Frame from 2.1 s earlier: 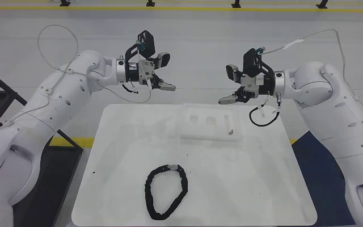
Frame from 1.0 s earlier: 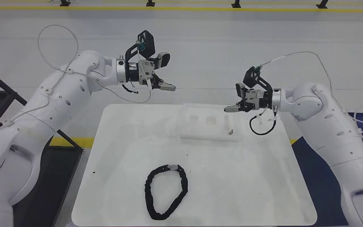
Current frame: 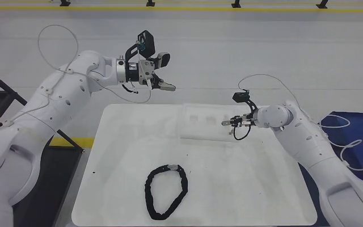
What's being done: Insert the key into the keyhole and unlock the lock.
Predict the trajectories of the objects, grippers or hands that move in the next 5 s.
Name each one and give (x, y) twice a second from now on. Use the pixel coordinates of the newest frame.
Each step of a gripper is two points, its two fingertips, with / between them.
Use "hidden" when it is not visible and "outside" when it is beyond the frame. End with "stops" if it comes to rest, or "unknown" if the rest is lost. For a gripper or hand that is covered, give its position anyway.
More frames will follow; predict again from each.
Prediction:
small metal key: (231, 132) (231, 132) (231, 132) (231, 132) (231, 132) (229, 131) (227, 127) (221, 122) (215, 117) (226, 112) (226, 112)
robot's right gripper: (222, 124)/(243, 121) (220, 126)/(241, 124) (218, 129)/(242, 127) (218, 132)/(239, 131) (224, 133)/(234, 133) (227, 134)/(232, 134) (229, 131)/(230, 131) (222, 120)/(222, 120) (215, 118)/(215, 118) (227, 112)/(227, 112) (227, 112)/(227, 112)

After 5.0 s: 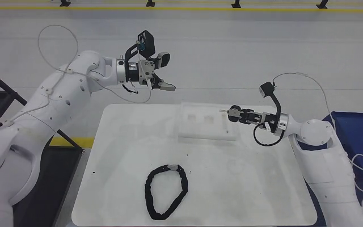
small metal key: (226, 112) (226, 112) (226, 112) (226, 112) (226, 112) (226, 112) (226, 112) (226, 112) (226, 112) (225, 112) (221, 125)
black chain lock: (166, 191) (166, 191) (166, 191) (166, 191) (166, 191) (166, 191) (166, 191) (166, 191) (167, 191) (166, 187) (171, 173)
robot's left gripper: (170, 58)/(175, 91) (169, 79)/(174, 111) (168, 103)/(170, 134) (171, 127)/(171, 155) (172, 130)/(171, 158) (171, 138)/(168, 169) (169, 150)/(164, 182) (172, 154)/(167, 185) (173, 168)/(172, 170) (176, 162)/(175, 163) (179, 152)/(179, 153)
robot's right gripper: (227, 112)/(227, 112) (227, 112)/(227, 112) (227, 112)/(227, 112) (227, 112)/(227, 112) (227, 112)/(227, 112) (227, 112)/(227, 112) (227, 112)/(227, 112) (227, 112)/(227, 112) (227, 112)/(227, 112) (227, 112)/(227, 112) (220, 127)/(221, 127)

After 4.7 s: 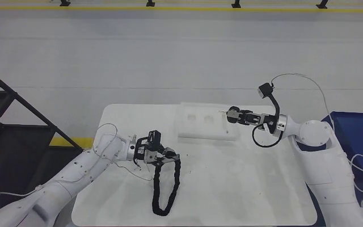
small metal key: (225, 113) (218, 133) (218, 138) (216, 140) (214, 143) (211, 145) (210, 143) (209, 141) stops
black chain lock: (166, 184) (175, 166) (176, 153) (177, 152) (185, 153) (192, 156) (193, 154) (192, 151) (192, 151) (191, 152) (189, 152)
robot's left gripper: (176, 157)/(176, 158) (181, 147)/(181, 149) (181, 139)/(181, 141) (181, 140)/(181, 141) (191, 141)/(191, 142) (200, 143)/(200, 144) (199, 140)/(199, 142) stops
robot's right gripper: (226, 113)/(226, 113) (219, 133)/(219, 133) (220, 138)/(220, 137) (219, 138)/(219, 138) (213, 142)/(213, 142) (211, 146)/(211, 146) (209, 142)/(209, 142) (208, 142)/(208, 141) stops

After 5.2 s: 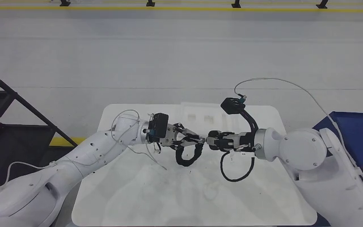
small metal key: (206, 140) (205, 140) (208, 137) (207, 134) (205, 132) (209, 129) (211, 128) (210, 134) (210, 139) stops
robot's left gripper: (199, 139)/(199, 140) (200, 139)/(200, 140) (199, 136)/(198, 138) (195, 136)/(194, 137) (192, 131)/(192, 132) (198, 130)/(198, 131) (200, 129)/(200, 130) (200, 135)/(200, 136) (200, 140)/(200, 141) stops
robot's right gripper: (206, 140)/(206, 140) (204, 141)/(204, 141) (198, 143)/(216, 135) (200, 165)/(215, 133) (204, 159)/(220, 126) (205, 166)/(218, 125) (201, 167)/(214, 126) (213, 161)/(224, 119) (212, 148)/(218, 126) (212, 144)/(215, 132) (211, 140)/(211, 140)

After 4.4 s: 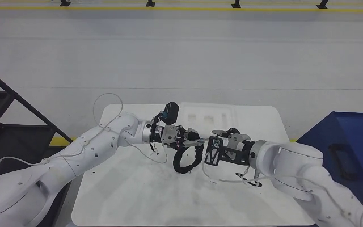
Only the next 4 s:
small metal key: (210, 140) (209, 141) (209, 141) (201, 147) (191, 156) (194, 160) stops
black chain lock: (188, 155) (190, 157) (191, 159) (190, 162) (185, 164) stops
robot's left gripper: (200, 140)/(200, 141) (200, 140)/(200, 141) (201, 141)/(201, 142) (191, 144)/(191, 145) (185, 157)/(185, 158) (186, 142)/(186, 162) (184, 92)/(185, 124) (179, 67)/(184, 99) (179, 67)/(184, 99)
robot's right gripper: (212, 145)/(216, 130) (211, 141)/(212, 140) (211, 142)/(211, 141) (208, 156)/(220, 125) (212, 156)/(225, 122) (214, 150)/(224, 118) (224, 125)/(230, 95) (226, 105)/(231, 75) (226, 105)/(231, 75)

